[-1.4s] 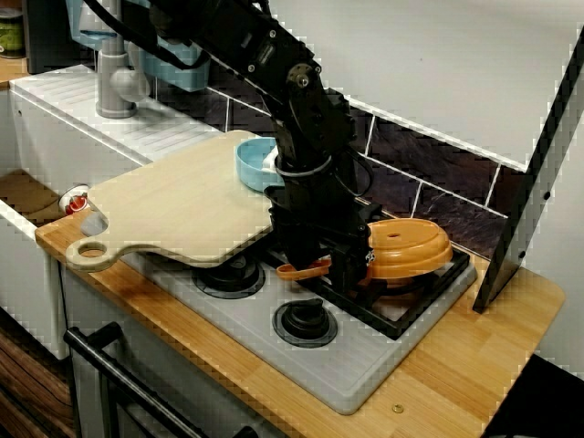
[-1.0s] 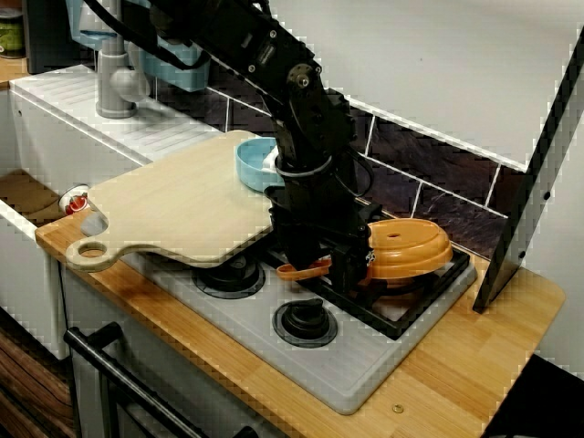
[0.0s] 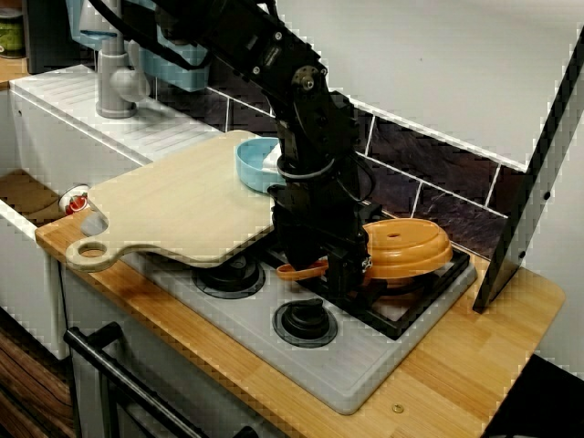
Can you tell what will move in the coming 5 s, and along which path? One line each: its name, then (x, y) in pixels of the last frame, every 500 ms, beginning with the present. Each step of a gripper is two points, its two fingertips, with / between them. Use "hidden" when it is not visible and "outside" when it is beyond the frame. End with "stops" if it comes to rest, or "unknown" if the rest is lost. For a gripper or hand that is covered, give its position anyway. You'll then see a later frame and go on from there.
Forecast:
orange frying pan: (383, 251) (382, 247) (381, 243) (375, 231) (370, 232) (364, 176) (367, 151) (365, 162) (360, 162) (366, 170) (373, 178)
black robot gripper: (301, 267)/(341, 291) (303, 273)/(331, 292) (304, 280)/(321, 293) (306, 282)/(318, 292) (301, 284)/(313, 294) (297, 226)/(308, 230) (297, 183)/(308, 186) (293, 181)/(301, 185) (287, 178)/(295, 183) (293, 185)/(301, 189) (299, 192)/(307, 196)

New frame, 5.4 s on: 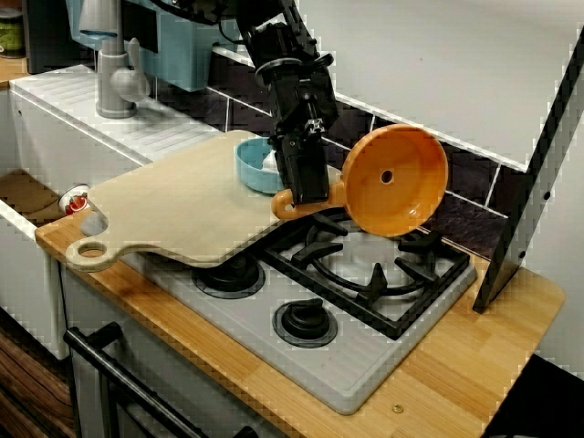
orange frying pan: (379, 184) (384, 203) (389, 222) (384, 230) (373, 231) (364, 233) stops
black robot gripper: (304, 197)/(312, 202) (309, 216)/(317, 221) (314, 234)/(323, 240) (309, 240)/(322, 245) (298, 238)/(318, 242) (288, 237)/(314, 243) (284, 244)/(315, 256) (282, 241)/(316, 257) (282, 231)/(318, 249) (282, 221)/(320, 241) (297, 229)/(336, 255)

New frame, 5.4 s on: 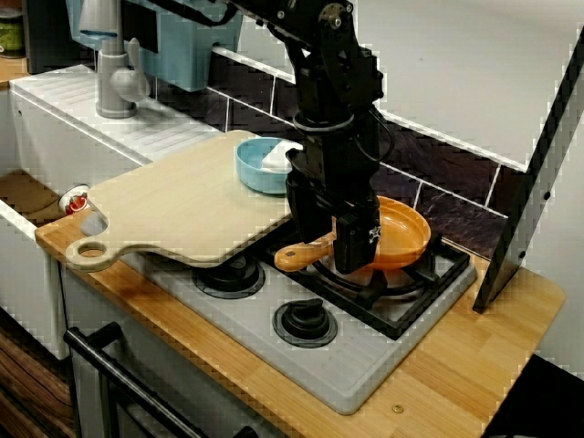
orange frying pan: (367, 235) (367, 235) (367, 235) (367, 235) (367, 235) (367, 235) (367, 235) (364, 235) (365, 219) (367, 197) (365, 172)
black robot gripper: (313, 239)/(351, 270) (305, 236)/(342, 266) (296, 233)/(334, 261) (288, 231)/(325, 256) (286, 237)/(322, 263) (284, 252)/(321, 279) (287, 265)/(316, 287) (291, 269)/(310, 283) (291, 250)/(310, 265) (290, 227)/(310, 241) (287, 201)/(307, 216)

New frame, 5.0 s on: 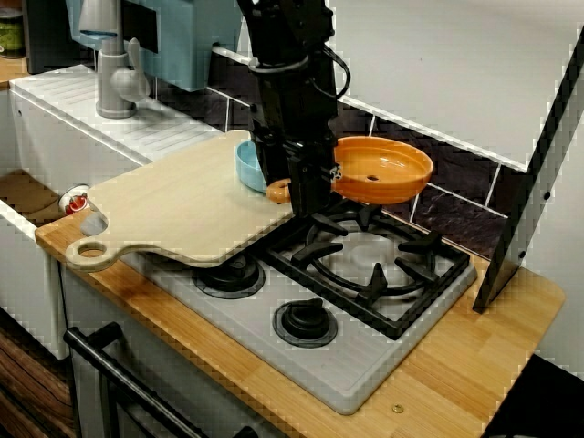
orange frying pan: (365, 172) (341, 126) (290, 112) (255, 111) (231, 114) (199, 119) (165, 127) (148, 138) (141, 164) stops
black robot gripper: (287, 201)/(307, 216) (261, 156)/(283, 171) (211, 143)/(234, 157) (177, 145)/(199, 158) (152, 150)/(175, 162) (123, 155)/(145, 167) (93, 164)/(114, 177) (76, 172)/(99, 184) (69, 175)/(100, 189) (67, 179)/(103, 194) (98, 157)/(135, 170)

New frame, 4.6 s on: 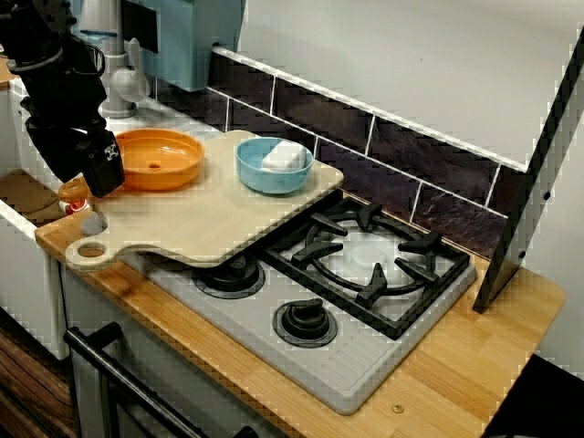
white block: (284, 157) (284, 157) (284, 157) (284, 157) (284, 157) (284, 157) (284, 157) (284, 157) (279, 157) (274, 158) (272, 158)
black robot gripper: (67, 180)/(103, 195) (105, 152)/(143, 164) (157, 139)/(196, 151) (203, 139)/(244, 149) (221, 132)/(260, 143) (215, 133)/(253, 145) (210, 139)/(249, 151) (211, 146)/(251, 157) (220, 148)/(246, 156) (227, 150)/(241, 156) (225, 151)/(239, 158)

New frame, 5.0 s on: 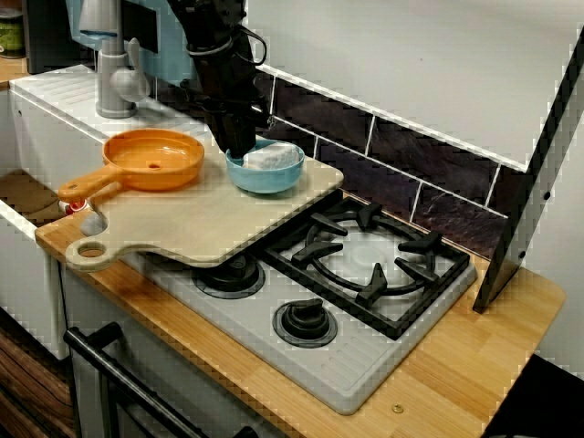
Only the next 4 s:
light blue bowl: (265, 167) (256, 149) (242, 132) (192, 130) (154, 141) (153, 138) (154, 141) (158, 149) (159, 150)
white block: (272, 158) (261, 140) (244, 120) (195, 117) (152, 129) (151, 126) (152, 130) (158, 141) (164, 144)
black robot gripper: (225, 151)/(239, 158) (216, 136)/(231, 142) (202, 119)/(216, 124) (153, 116)/(168, 121) (115, 125)/(130, 129) (114, 123)/(129, 126) (115, 126)/(130, 130) (120, 135)/(135, 138) (115, 132)/(146, 137)

